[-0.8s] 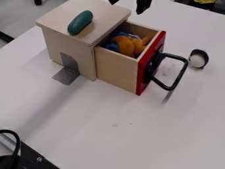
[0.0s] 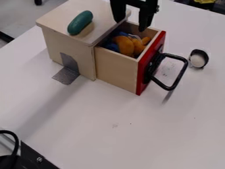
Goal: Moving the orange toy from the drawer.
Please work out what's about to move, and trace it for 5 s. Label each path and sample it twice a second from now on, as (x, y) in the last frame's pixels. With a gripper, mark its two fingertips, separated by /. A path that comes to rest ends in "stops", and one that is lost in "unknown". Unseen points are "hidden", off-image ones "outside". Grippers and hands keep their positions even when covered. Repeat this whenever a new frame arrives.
black robot gripper: (118, 21)/(142, 30) (118, 35)/(140, 45) (116, 41)/(136, 51) (116, 42)/(132, 51) (122, 28)/(132, 34) (129, 14)/(133, 16) (125, 20)/(133, 25) (117, 36)/(137, 44) (120, 38)/(140, 47) (128, 41)/(136, 45) (130, 39)/(135, 41)

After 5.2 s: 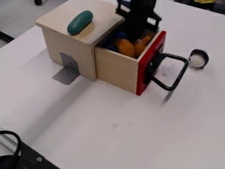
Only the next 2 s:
orange plush toy: (132, 47) (142, 35) (145, 57) (123, 86) (101, 114)
black robot gripper: (130, 38)/(135, 40) (146, 19)/(150, 20) (137, 27)/(142, 29) (118, 48)/(125, 53) (99, 70)/(107, 78)

